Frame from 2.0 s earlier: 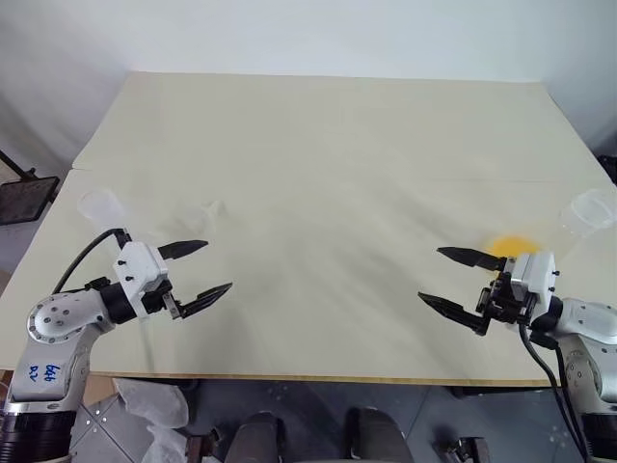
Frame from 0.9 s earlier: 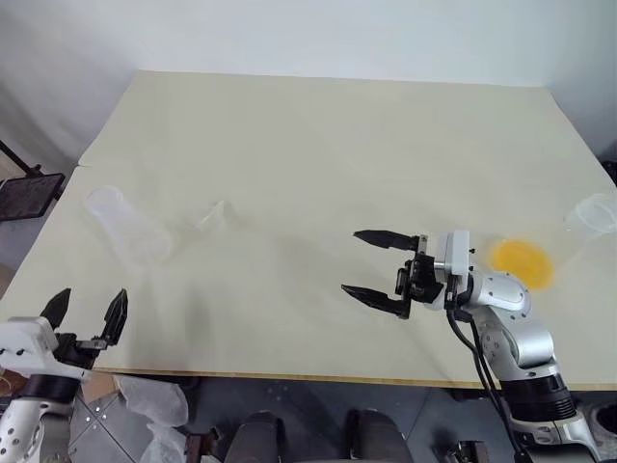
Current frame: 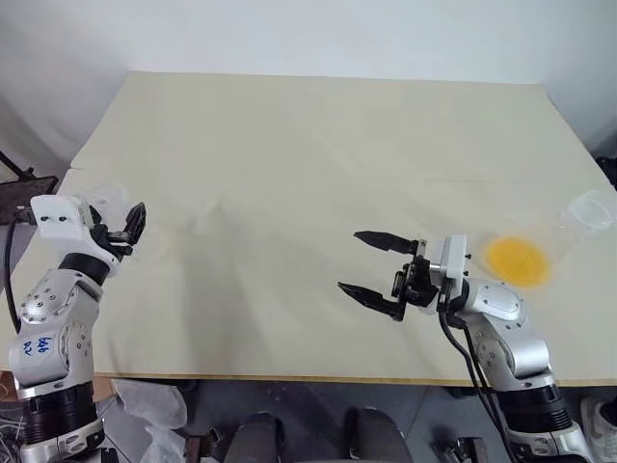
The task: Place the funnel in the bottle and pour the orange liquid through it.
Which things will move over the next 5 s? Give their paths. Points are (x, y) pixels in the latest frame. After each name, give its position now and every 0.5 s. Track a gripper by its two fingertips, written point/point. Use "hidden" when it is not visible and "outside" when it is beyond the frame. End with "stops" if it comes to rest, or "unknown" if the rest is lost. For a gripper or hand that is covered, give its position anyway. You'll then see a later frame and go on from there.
translucent plastic flask: (127, 230) (155, 187) (261, 196) (357, 225) stops
small clear funnel: (208, 217) (208, 217) (208, 217) (208, 217) (208, 217) (208, 217) (208, 217) (208, 217) (209, 212) (209, 207) (254, 172)
left gripper: (94, 206)/(143, 203) (131, 160)/(166, 168) (263, 169)/(285, 194) (382, 198)/(390, 237) (355, 195)/(366, 234) (296, 207)/(315, 239) (225, 223)/(257, 247) (154, 240)/(199, 256) (187, 207)/(215, 216) (206, 197)/(218, 201) (256, 175)/(260, 178)
right gripper: (354, 234)/(337, 284) (370, 234)/(350, 282) (430, 249)/(399, 290) (473, 265)/(432, 301) (460, 257)/(420, 295) (437, 248)/(403, 287) (408, 241)/(381, 283) (379, 234)/(360, 280) (383, 239)/(361, 282) (389, 242)/(364, 283) (415, 240)/(381, 277)

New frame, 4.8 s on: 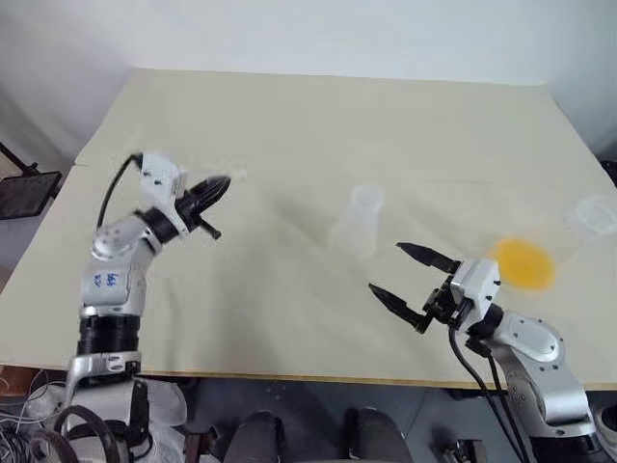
small clear funnel: (224, 176) (299, 166) (351, 170) (362, 185) stops
large clear bottle: (549, 239) (549, 239) (549, 239) (549, 239) (549, 239) (549, 239) (549, 239) (549, 239) (549, 238) (517, 211) (458, 185)
orange liquid: (519, 262) (519, 262) (519, 262) (519, 262) (519, 262) (519, 262) (519, 262) (519, 262) (516, 260) (494, 236) (459, 205)
left gripper: (225, 176)/(230, 178) (303, 173)/(305, 178) (357, 175)/(353, 186) (359, 163)/(353, 195) (311, 160)/(313, 204) (301, 180)/(307, 223) (295, 194)/(303, 235) (295, 193)/(304, 236) (293, 194)/(303, 238) (292, 193)/(303, 237) (296, 197)/(309, 239)
right gripper: (396, 244)/(368, 284) (442, 235)/(400, 267) (468, 231)/(417, 258) (478, 234)/(425, 259) (533, 249)/(475, 265) (586, 245)/(533, 251) (615, 234)/(561, 233) (615, 205)/(554, 208) (606, 196)/(552, 200) (560, 169)/(510, 174) (468, 142)/(433, 165)

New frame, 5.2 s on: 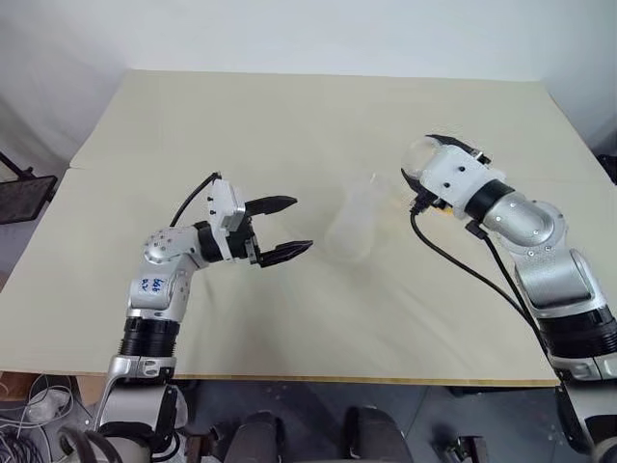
large clear bottle: (433, 179) (441, 151) (442, 129) (429, 124) (426, 121) (429, 107) (433, 101) stops
orange liquid: (445, 195) hidden (442, 154) (434, 146) (428, 136) (422, 123) (428, 123) (424, 126) (412, 143) (396, 166) (380, 190)
left gripper: (298, 200)/(313, 242) (300, 199)/(318, 241) (306, 200)/(325, 241) (307, 198)/(327, 239) (306, 200)/(326, 239) (308, 197)/(328, 237) (308, 196)/(329, 236) (308, 201)/(330, 241) stops
right gripper: (426, 135)/(401, 169) (405, 126)/(392, 171) (395, 118)/(389, 165) (380, 120)/(380, 169) (373, 124)/(376, 172) (372, 117)/(378, 165) (374, 112)/(380, 160) stops

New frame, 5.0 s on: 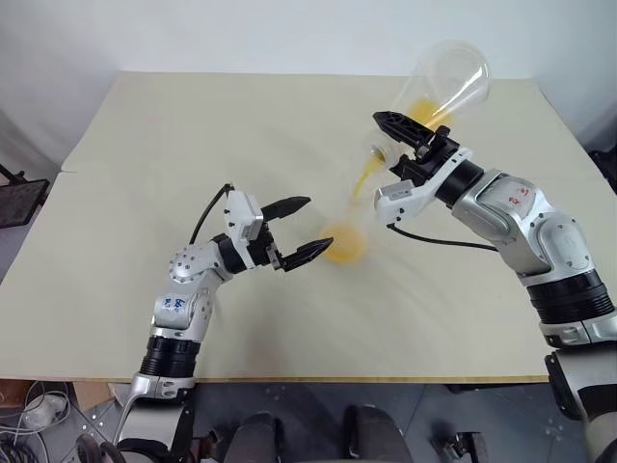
large clear bottle: (436, 97) (437, 96) (438, 95) (438, 96) (439, 96) (438, 91) (440, 90) (443, 88) (441, 88) (428, 108) (459, 95)
orange liquid: (380, 190) (363, 216) (348, 238) (346, 241) stops
left gripper: (311, 199)/(334, 238) (311, 198)/(334, 237) (311, 195)/(335, 234) (311, 195)/(335, 234) (312, 195)/(335, 233) stops
right gripper: (373, 115)/(383, 163) (374, 114)/(384, 162) (374, 113)/(385, 161) (375, 114)/(385, 162) (375, 116)/(386, 163) (372, 112)/(385, 159) (374, 111)/(387, 158) (376, 110)/(389, 157) (374, 112)/(387, 158) (370, 119)/(378, 167) (463, 58)/(418, 85)

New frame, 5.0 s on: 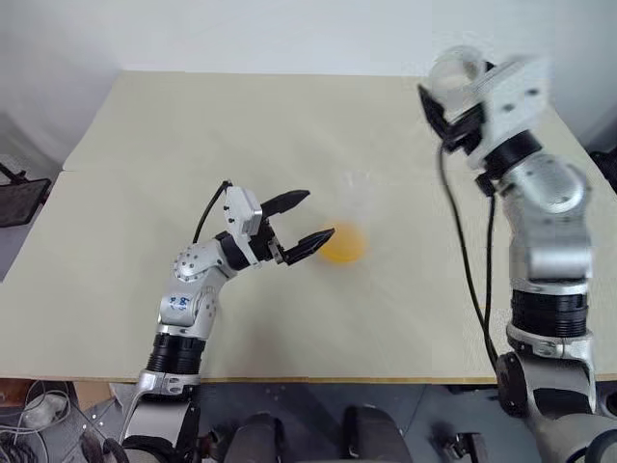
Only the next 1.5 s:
large clear bottle: (459, 95) (527, 203) (556, 224) (568, 234)
right gripper: (463, 58)/(418, 85) (571, 153)/(523, 158) outside outside

